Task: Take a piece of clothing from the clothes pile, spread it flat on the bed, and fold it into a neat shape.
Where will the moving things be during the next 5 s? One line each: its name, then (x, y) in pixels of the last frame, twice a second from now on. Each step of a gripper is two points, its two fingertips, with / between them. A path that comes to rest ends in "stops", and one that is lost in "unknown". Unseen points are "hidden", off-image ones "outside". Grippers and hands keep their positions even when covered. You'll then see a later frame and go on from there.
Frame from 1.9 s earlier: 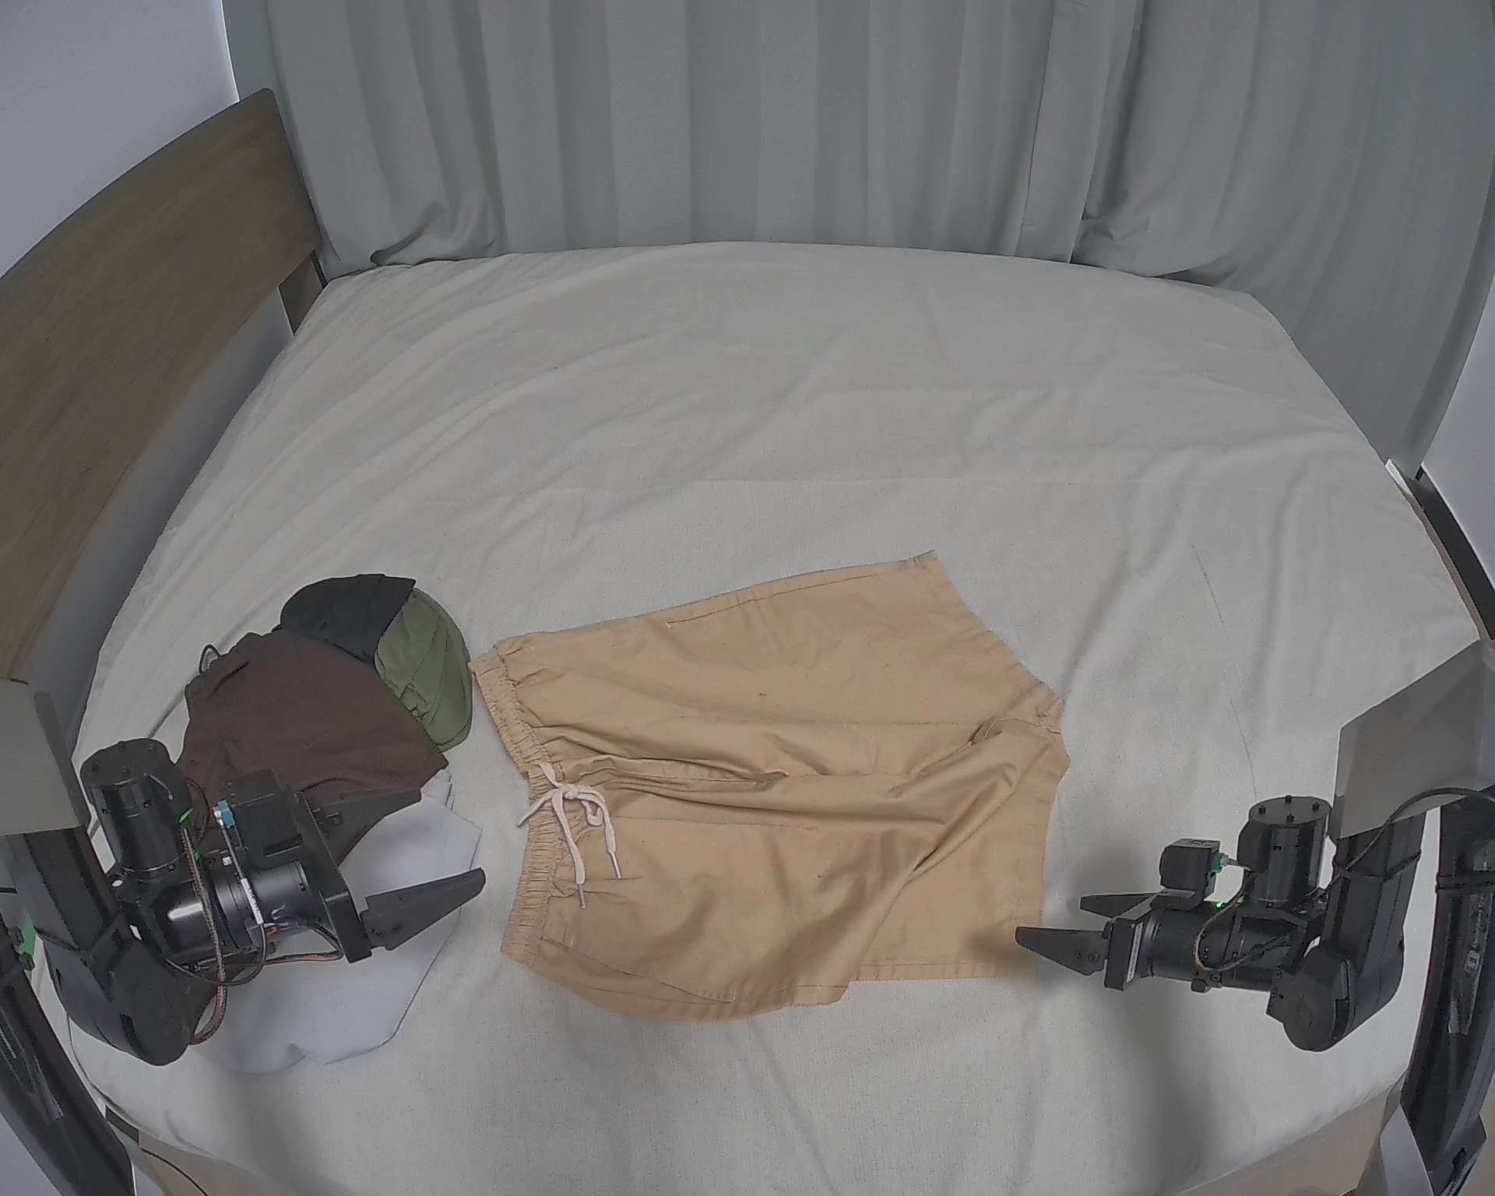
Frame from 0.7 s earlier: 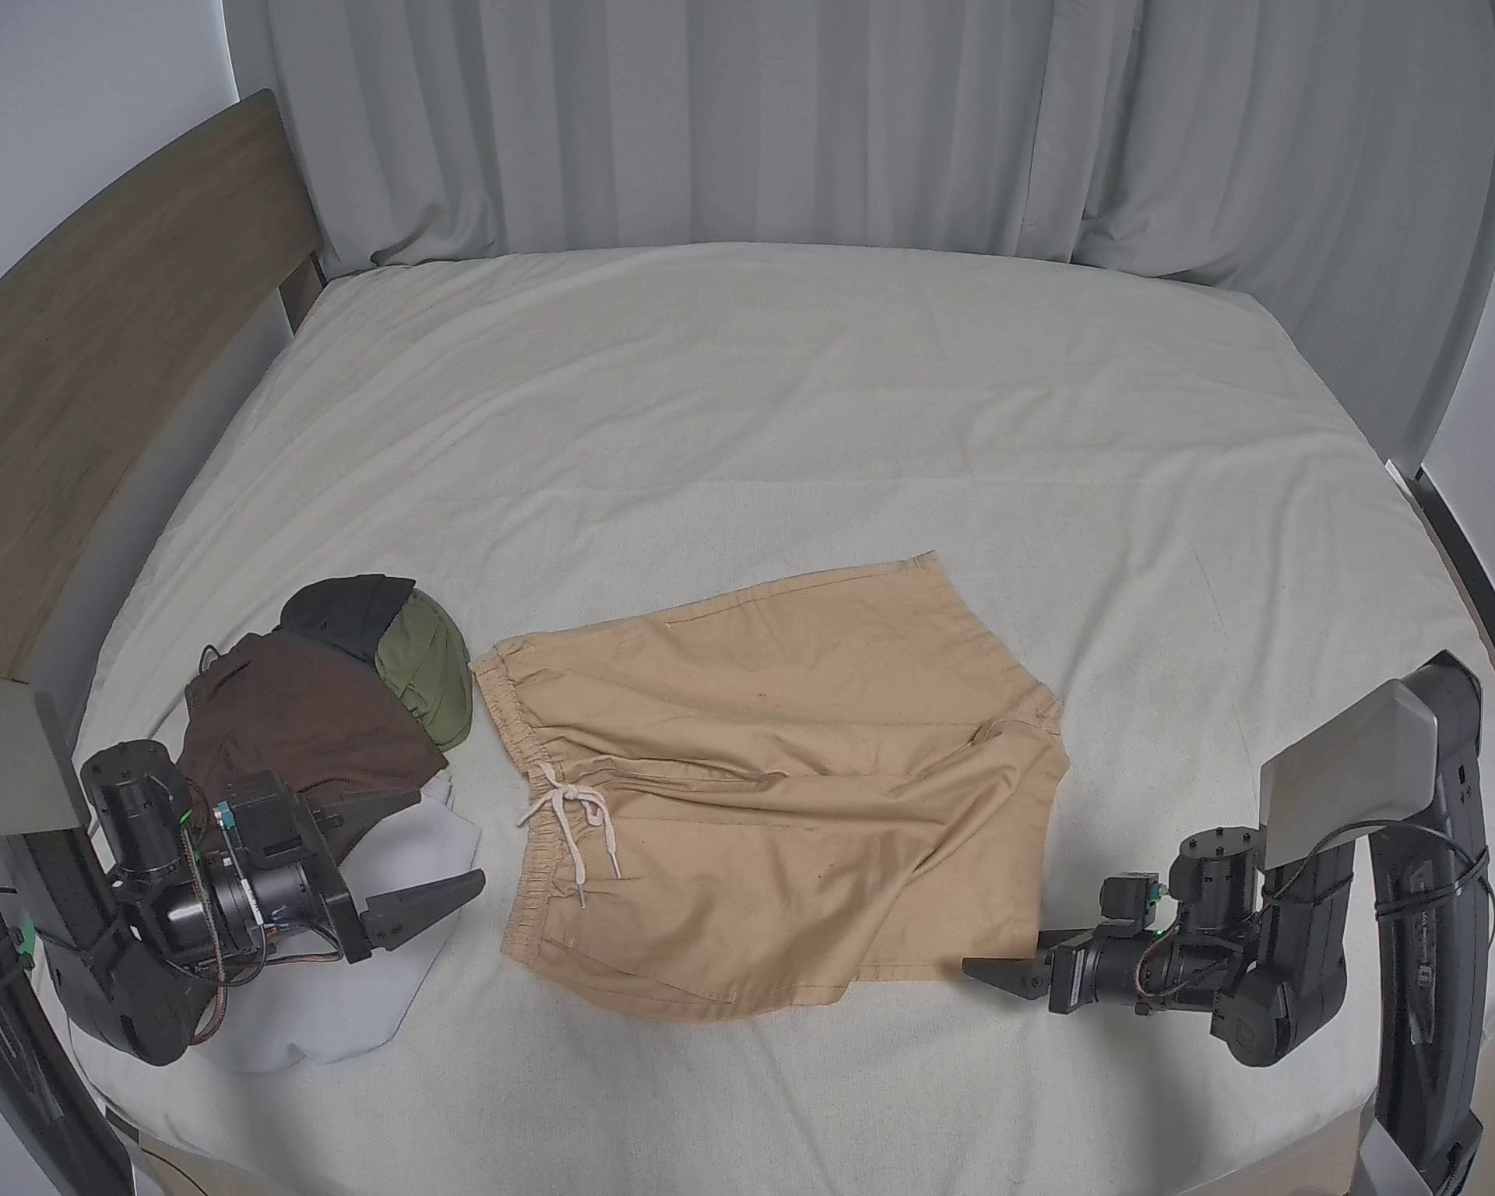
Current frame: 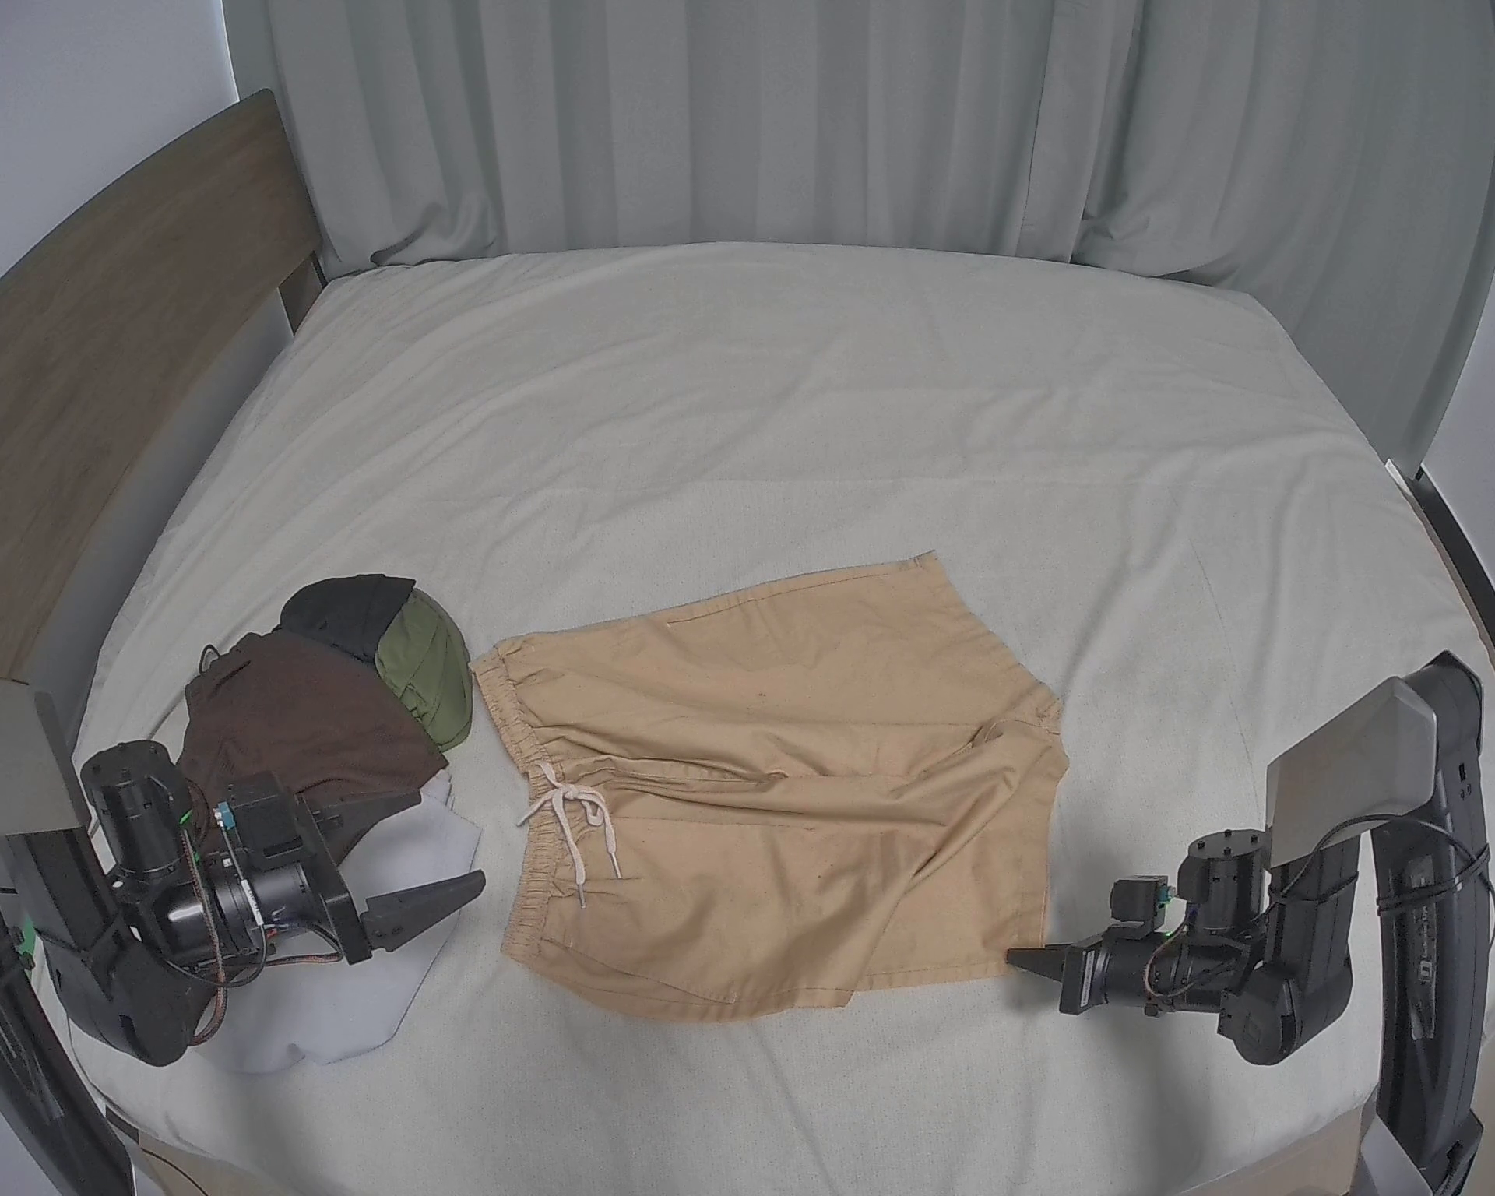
tan drawstring shorts: (778, 794) (788, 798) (791, 801) (792, 801) (792, 801) (792, 801) (792, 801) (792, 803) (792, 808) (794, 820) (794, 827)
robot's left gripper: (419, 799)/(480, 880) (428, 822)/(487, 895) (438, 847)/(500, 888) (451, 881)/(513, 913) (471, 926)/(532, 933) (495, 940)/(559, 941) (513, 945)/(577, 940) (545, 945)/(551, 944) (535, 973)/(541, 973) (528, 987)/(533, 988) (515, 1008)/(521, 1009)
robot's right gripper: (1010, 951)/(1014, 950) (1062, 956)/(1066, 955) (1081, 959)/(1084, 958) (1080, 955)/(1084, 954) (1079, 954)/(1083, 952) (1078, 953)/(1082, 952) (1078, 955)/(1081, 954) (1077, 957)/(1081, 955) (1077, 974)/(1081, 973) (1083, 1011)/(1086, 1009) (1083, 1025)/(1086, 1022)

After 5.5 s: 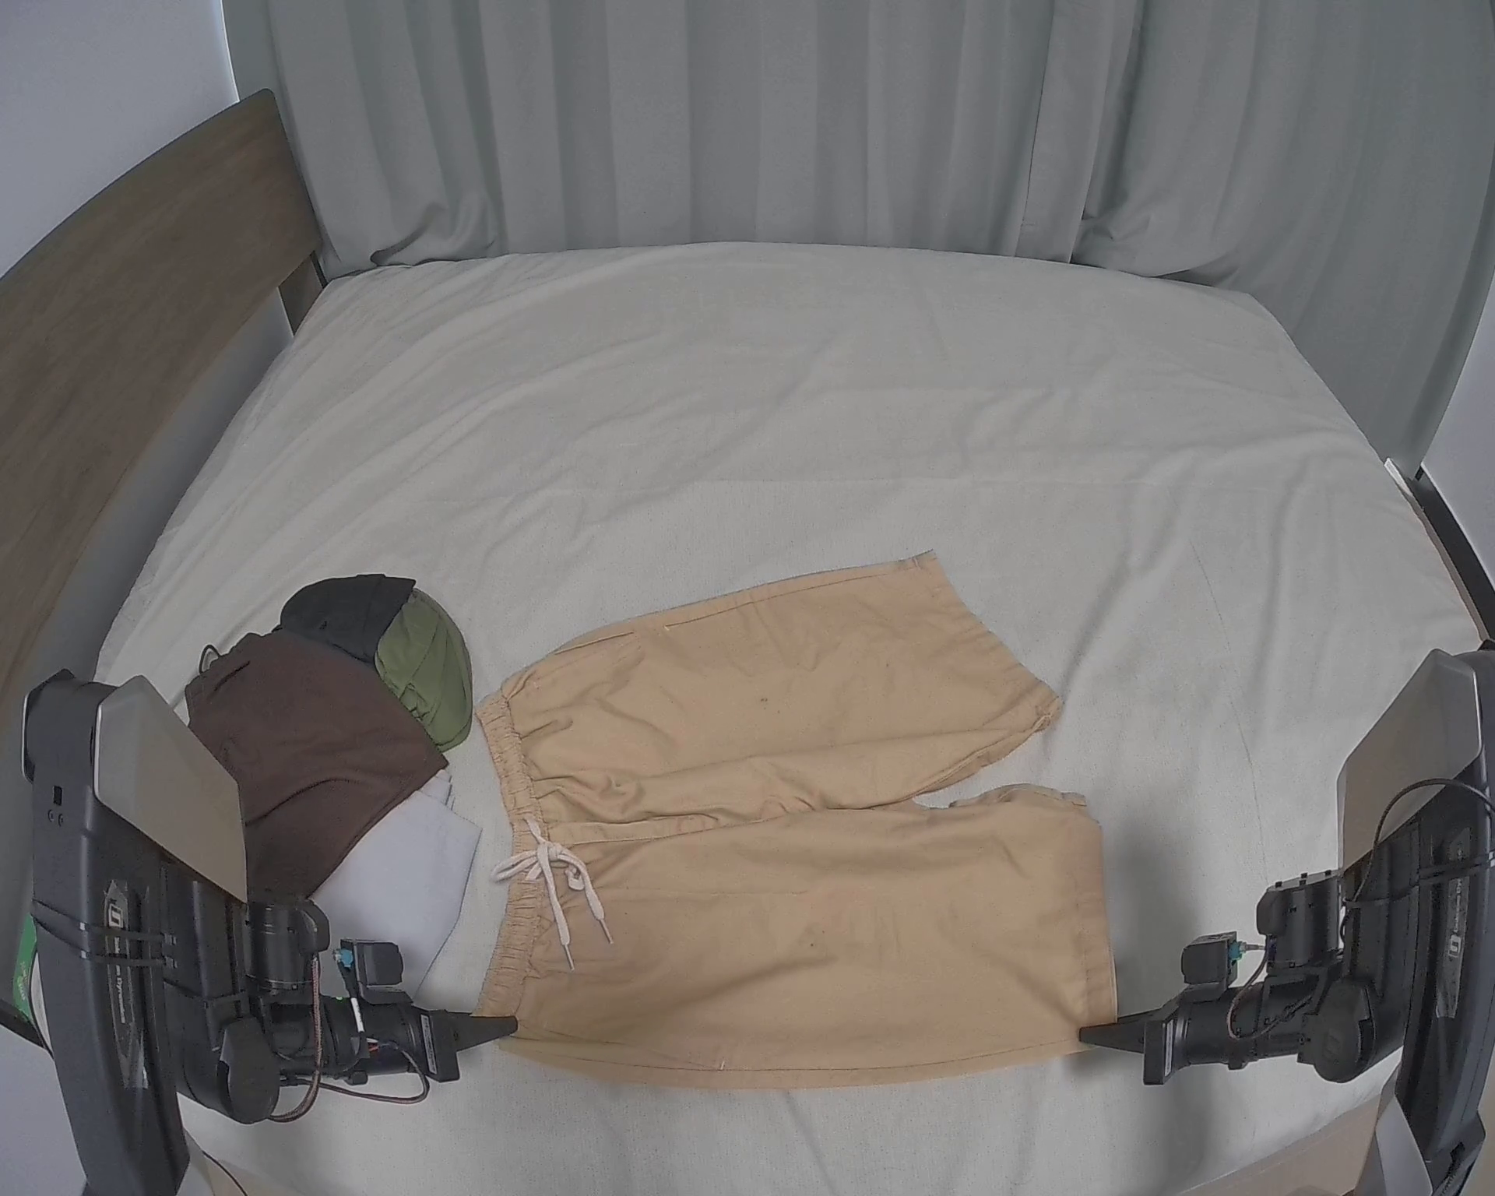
tan drawstring shorts: (794, 834) (794, 839) (793, 841) (790, 830) (785, 818) (783, 806) (781, 794) (780, 783) (783, 772) (792, 763) (797, 753)
robot's left gripper: (506, 1025)/(511, 1027) (506, 1047)/(511, 1049) (506, 1038)/(512, 1040) (506, 996)/(512, 998) (506, 966)/(511, 968) (504, 941)/(509, 942) (500, 920)/(505, 921) (499, 898)/(504, 898) (495, 878)/(500, 877) (497, 868)/(502, 867) (486, 825)/(491, 824)
robot's right gripper: (1086, 1029)/(1089, 1027) (1092, 1045)/(1095, 1042) (1089, 1018)/(1093, 1016) (1082, 988)/(1085, 986) (1082, 942)/(1085, 941) (1085, 910)/(1088, 909) (1090, 874)/(1093, 872) (1093, 843)/(1096, 842) (1099, 805)/(1101, 804) (1085, 754)/(1088, 753) (1079, 673)/(1082, 673)

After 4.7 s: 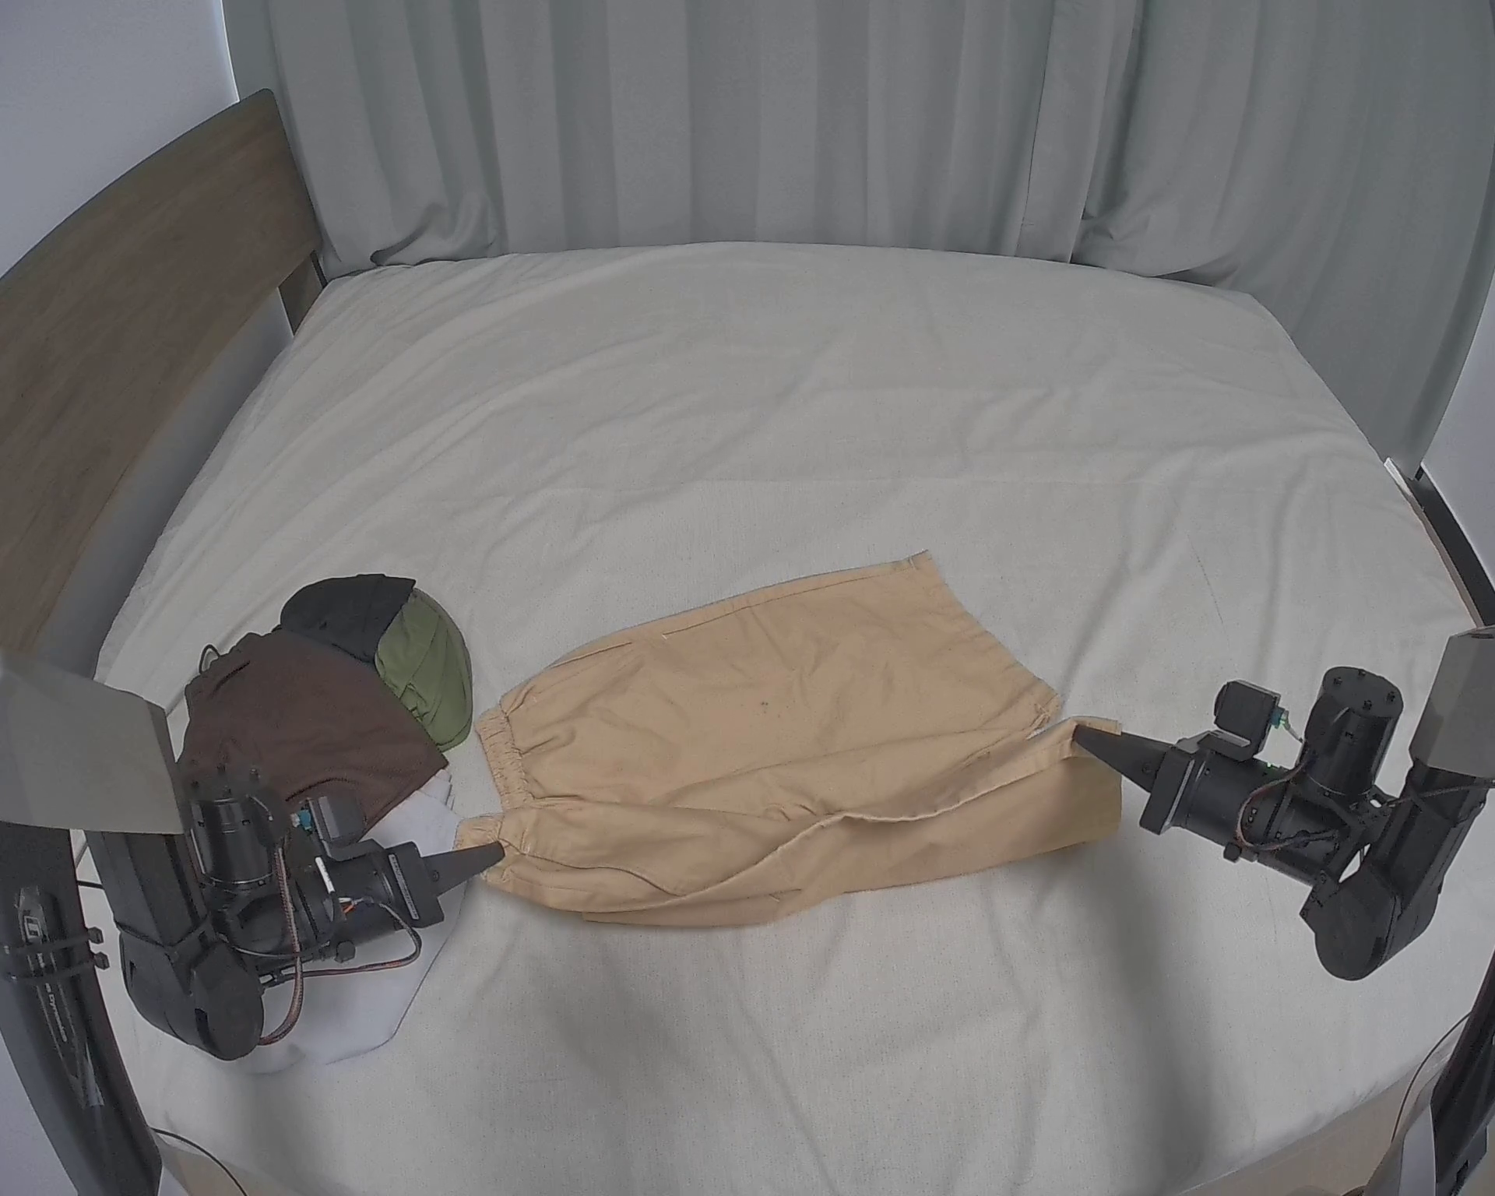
tan drawstring shorts: (797, 759) (797, 749) (797, 738) (795, 731) (794, 724) (791, 722) (788, 724) (782, 725) stops
robot's left gripper: (494, 853)/(499, 852) (485, 816)/(490, 814) (479, 796)/(484, 794) (483, 787)/(487, 785) (484, 772)/(488, 770) (497, 761)/(501, 758) (500, 766)/(511, 758) (457, 757)/(507, 708) (452, 717)/(502, 667) (462, 662)/(512, 611) (461, 663)/(537, 650)
robot's right gripper: (1080, 728)/(1083, 727) (1075, 652)/(1078, 652) (1056, 591)/(1059, 591) (1035, 555)/(1038, 555) (1008, 541)/(1011, 541) (990, 533)/(993, 533) (978, 544)/(983, 544) (951, 606)/(1007, 607) (942, 670)/(1000, 666) (922, 715)/(984, 711) (923, 773)/(988, 769)

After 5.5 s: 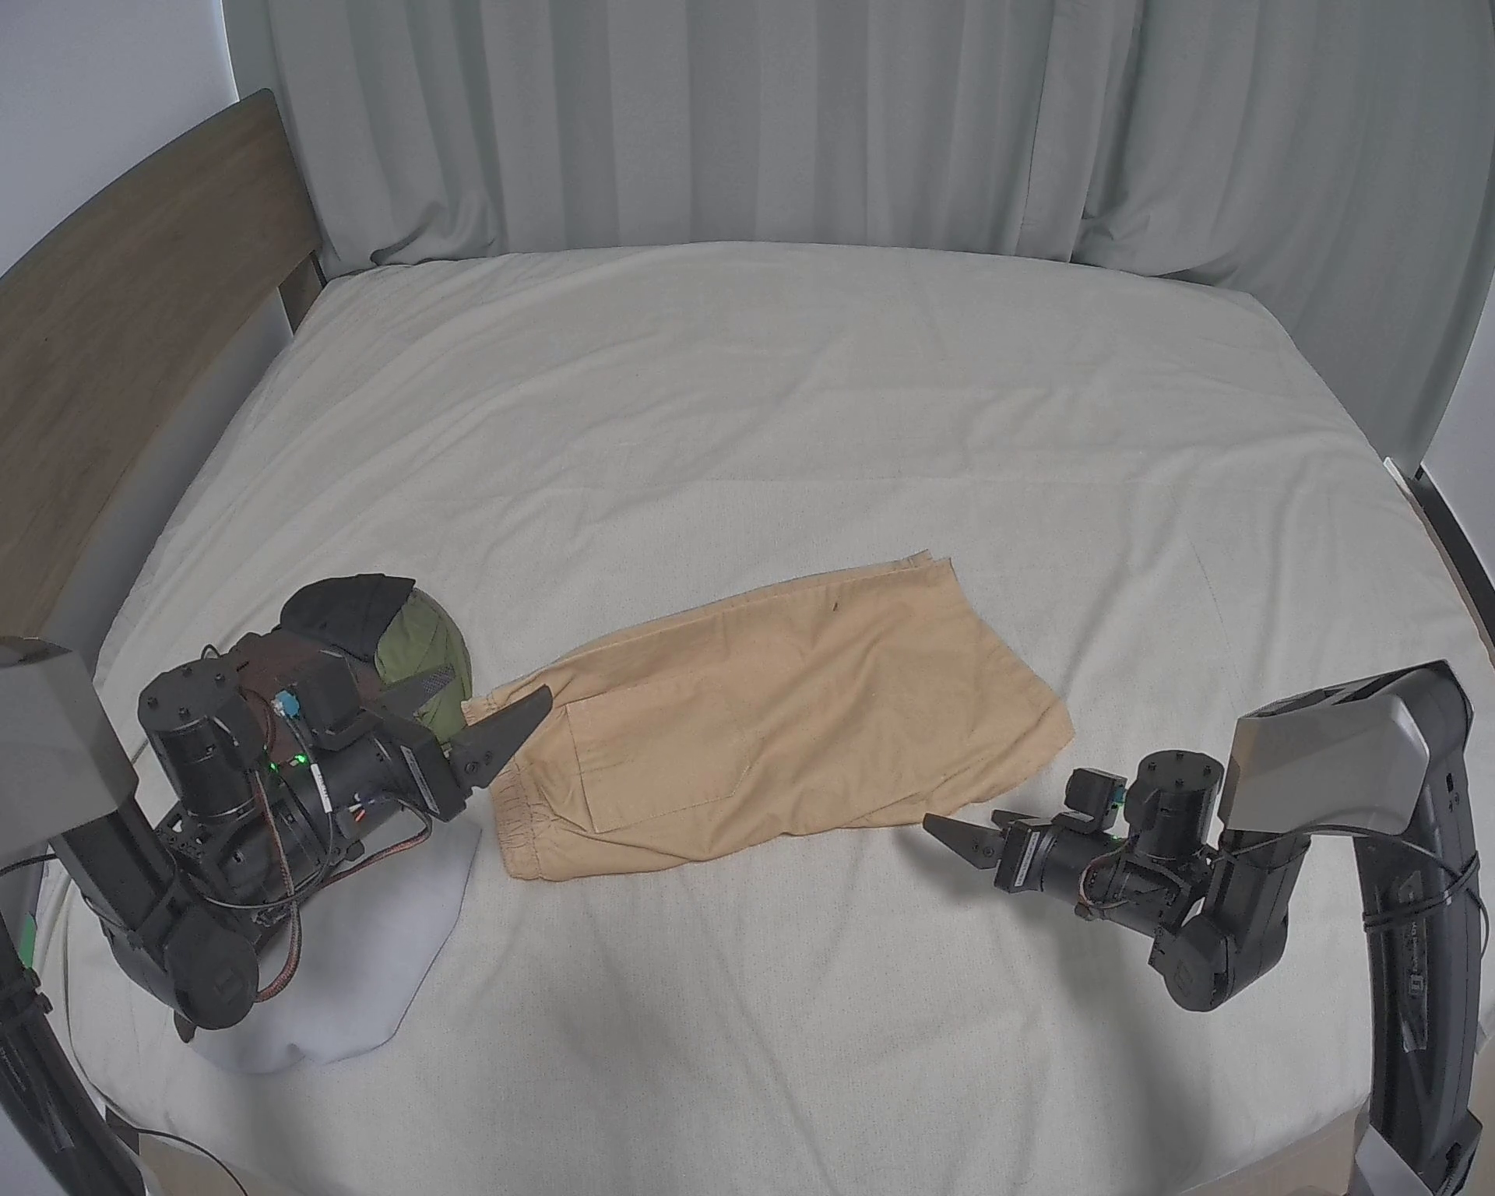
tan drawstring shorts: (776, 726) (776, 726) (776, 726) (777, 728) (780, 731) (793, 757) (820, 797) (860, 871) stops
robot's left gripper: (455, 675)/(546, 699) (469, 690)/(561, 720) (471, 695)/(563, 725) (474, 696)/(566, 726) (484, 700)/(574, 732) (490, 679)/(580, 711) (495, 684)/(586, 718) stops
robot's right gripper: (930, 814)/(996, 811) (913, 801)/(979, 805) (866, 775)/(927, 790) (888, 775)/(908, 780) (904, 789)/(908, 790) (917, 819)/(920, 820) (950, 881)/(954, 882) (999, 979)/(1003, 979) (1006, 990)/(1014, 990) (976, 1015)/(1050, 1003) (983, 956)/(1038, 931)

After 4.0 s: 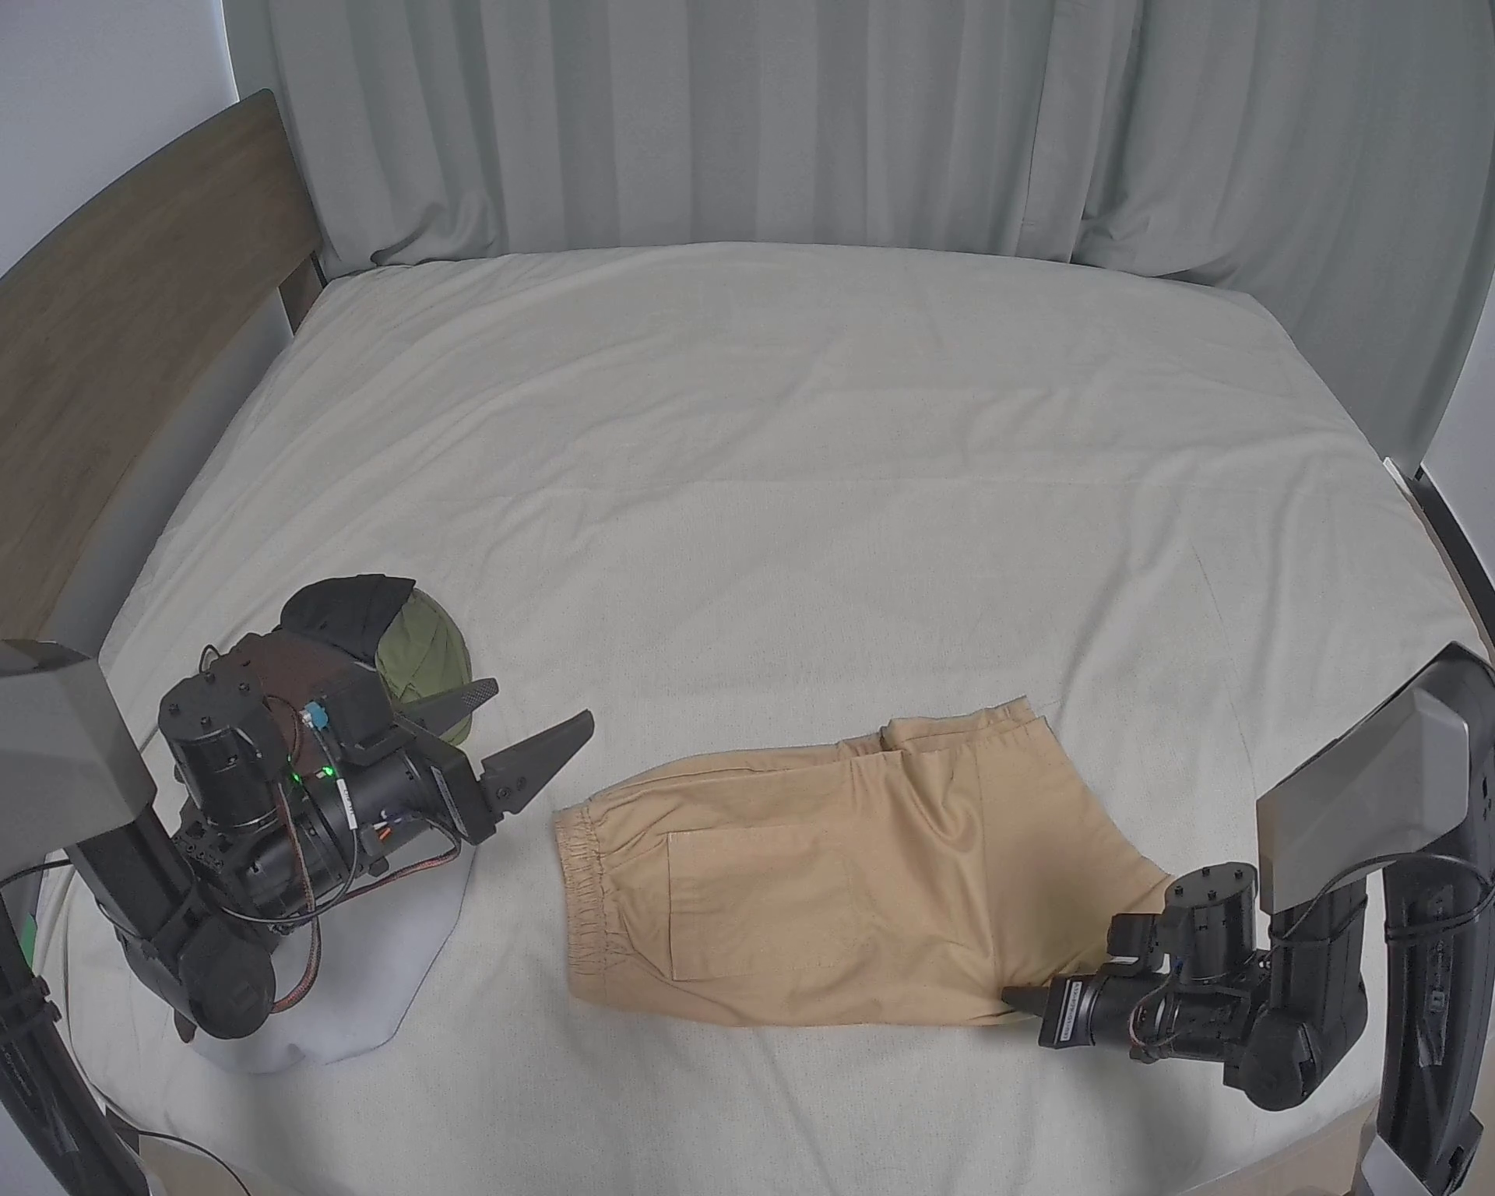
robot's left gripper: (497, 689)/(588, 724) (494, 688)/(585, 722) (496, 694)/(586, 727) (504, 718)/(592, 754) (524, 778)/(607, 799) (538, 832)/(617, 843) (550, 877)/(628, 886) (569, 894)/(643, 887) (586, 902)/(663, 889) (618, 898)/(628, 897) (568, 861)/(577, 859)
robot's right gripper: (1006, 990)/(1014, 990) (976, 1015)/(1050, 1003) (983, 956)/(1038, 931) (1031, 790)/(1074, 776) (1037, 775)/(1079, 763) (1032, 786)/(1076, 774) (1024, 799)/(1069, 788) (1018, 811)/(1064, 800) (1014, 817)/(1061, 806) stops

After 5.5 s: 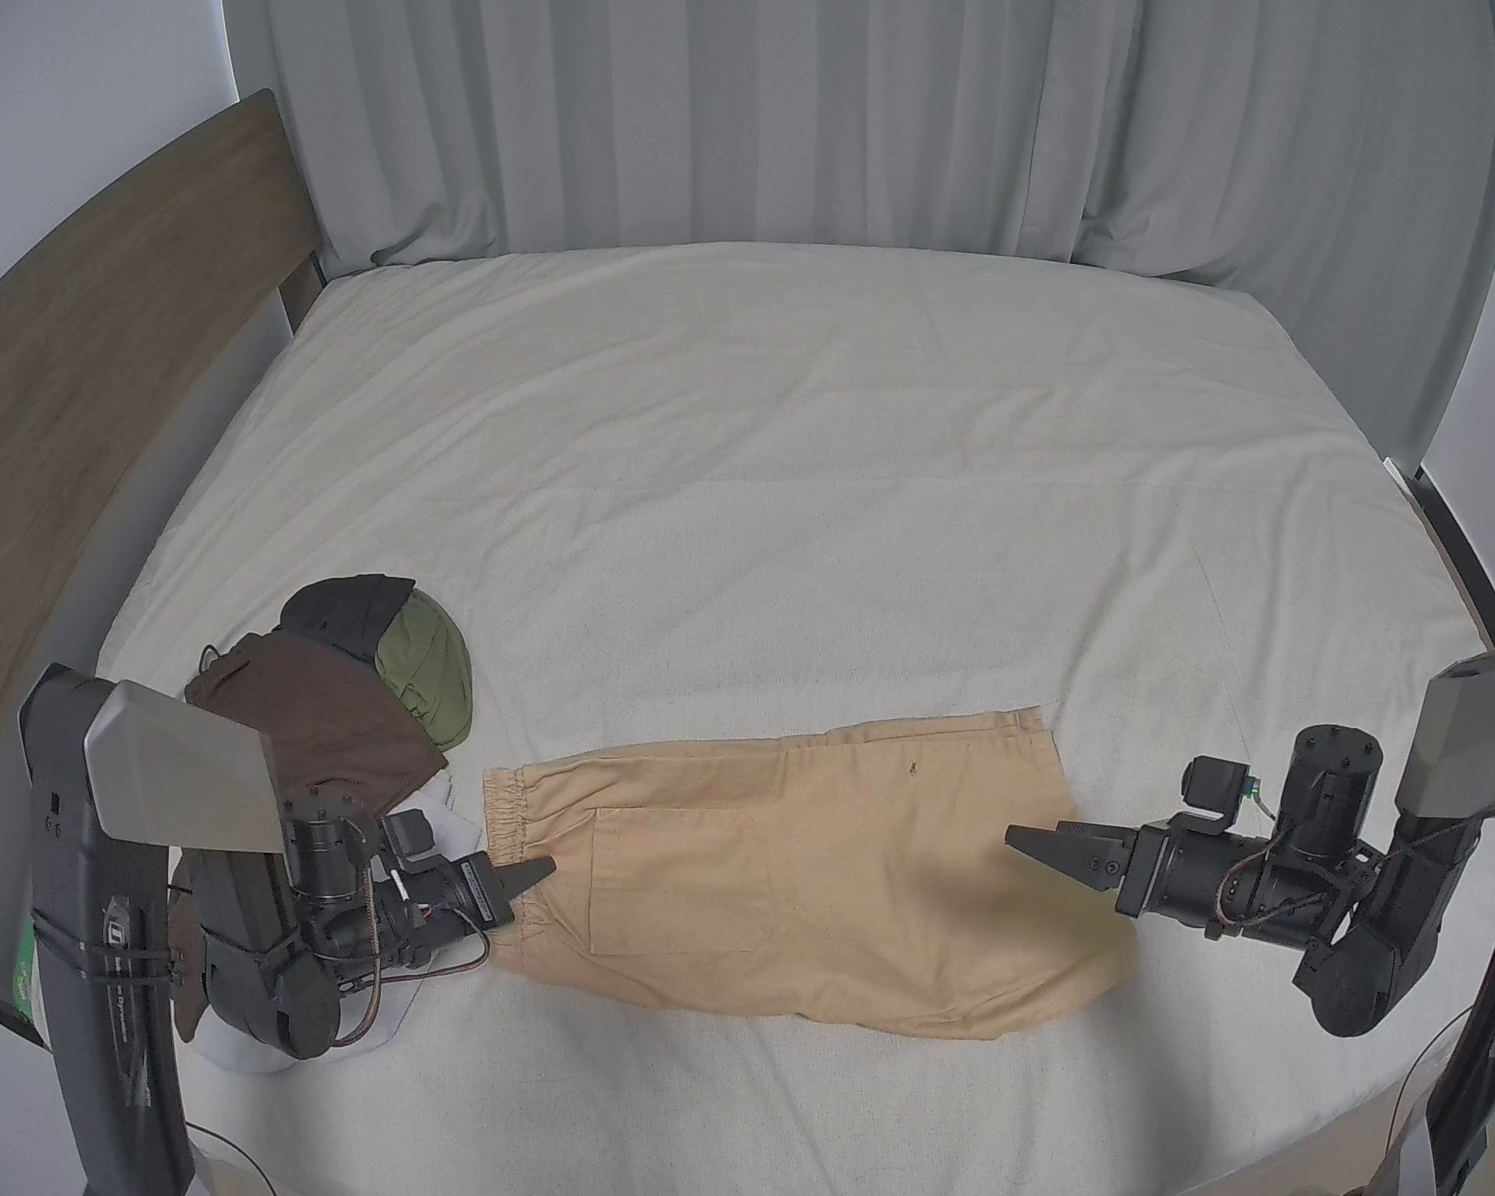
tan drawstring shorts: (815, 874) (806, 878) (786, 883) (782, 885) (787, 883) (797, 878) (817, 871) (843, 865) (869, 863) (901, 870) (918, 876)
robot's left gripper: (542, 867)/(550, 865) (533, 868)/(540, 866) (507, 866)/(514, 864) (505, 867)/(511, 865) (524, 853)/(530, 851) (552, 836)/(558, 833) (604, 804)/(611, 799) (666, 782)/(672, 777) (734, 770)/(740, 763) (814, 801)/(821, 795) (861, 817)/(868, 810)
robot's right gripper: (1011, 829)/(1061, 822) (1010, 833)/(1060, 825) (1011, 834)/(1061, 826) (1011, 836)/(1061, 827) (1011, 835)/(1061, 827) (1011, 835)/(1061, 826) (1012, 833)/(1062, 824) (1014, 828)/(1063, 819) (1022, 812)/(1070, 804) (1034, 788)/(1082, 782) (1051, 752)/(1097, 750)

